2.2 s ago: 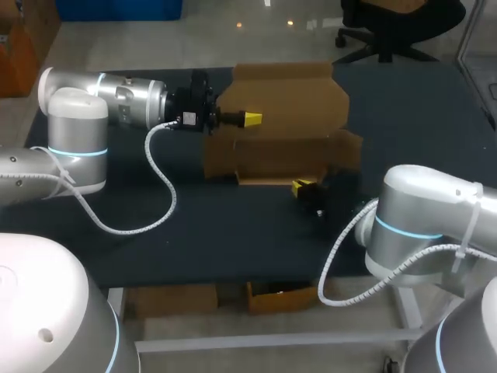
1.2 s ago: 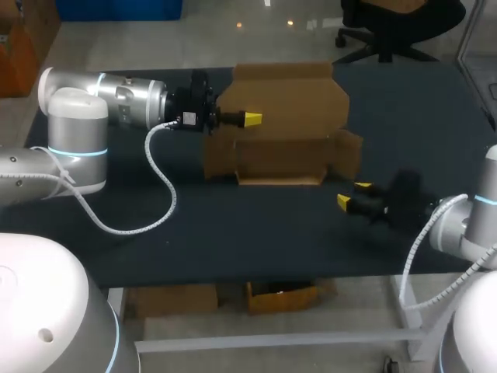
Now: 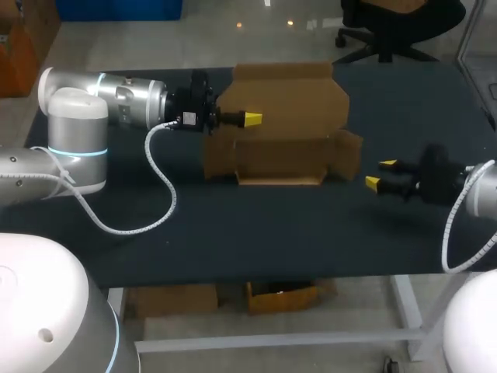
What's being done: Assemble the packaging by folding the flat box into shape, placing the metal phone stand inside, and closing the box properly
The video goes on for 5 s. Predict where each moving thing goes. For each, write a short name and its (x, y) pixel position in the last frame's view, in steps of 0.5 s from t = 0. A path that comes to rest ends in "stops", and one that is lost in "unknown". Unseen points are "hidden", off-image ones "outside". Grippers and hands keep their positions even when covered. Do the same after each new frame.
robot's right gripper: (380, 173) (367, 162) (357, 158) (352, 161) (349, 166) (343, 169) (337, 171) (332, 173) (324, 178) (327, 184) (342, 193)

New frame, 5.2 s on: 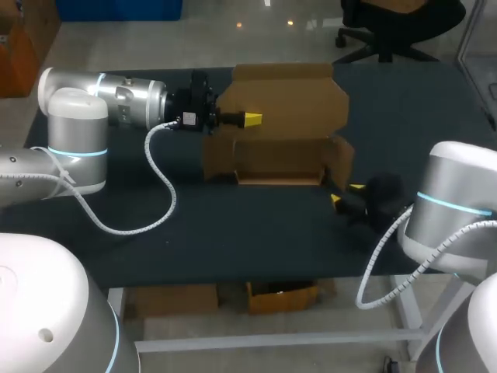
robot's right gripper: (348, 194) (362, 193) (379, 187) (385, 186) (384, 186) (381, 185) (371, 179) (363, 176) (348, 173) (342, 171) (333, 173)

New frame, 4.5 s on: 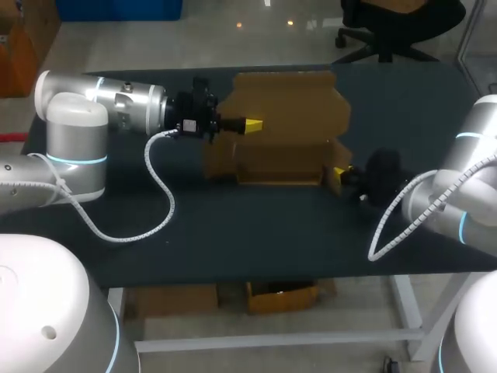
robot's right gripper: (342, 171) (333, 173) (326, 177) (330, 184) (343, 192) (360, 193) (364, 184) (364, 176) (363, 172) (362, 173) (353, 170)

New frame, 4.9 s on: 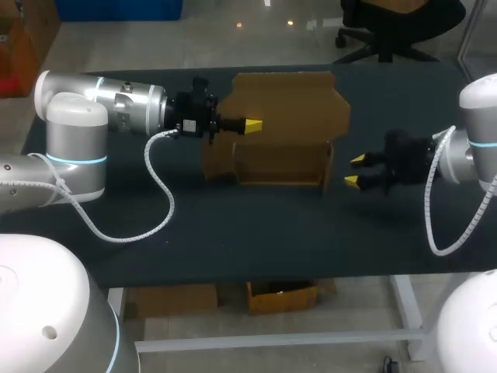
robot's right gripper: (355, 170) (346, 167) (339, 166) (334, 164) (331, 166) stops

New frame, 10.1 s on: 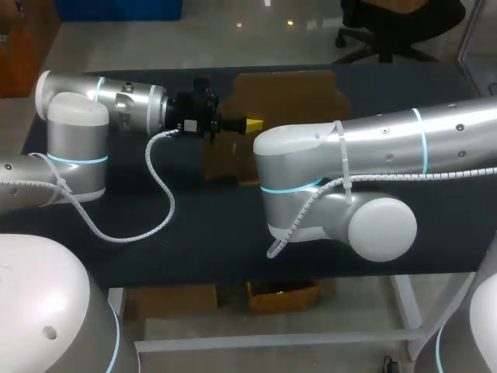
brown cardboard box: (279, 130) (281, 140) (285, 145) (293, 141) (301, 136) (309, 131) (317, 125) (326, 117) (336, 107) (335, 102) (328, 100)
robot's left gripper: (256, 123) (255, 123) (253, 117) (236, 110) (218, 114) (194, 117) (186, 113) (185, 112) (176, 119) (168, 121) (166, 121)
robot's right gripper: (326, 159) (329, 161) (330, 164) (341, 153) (350, 142) (357, 136) (360, 134) (369, 134) (376, 131) (379, 135) (375, 133)

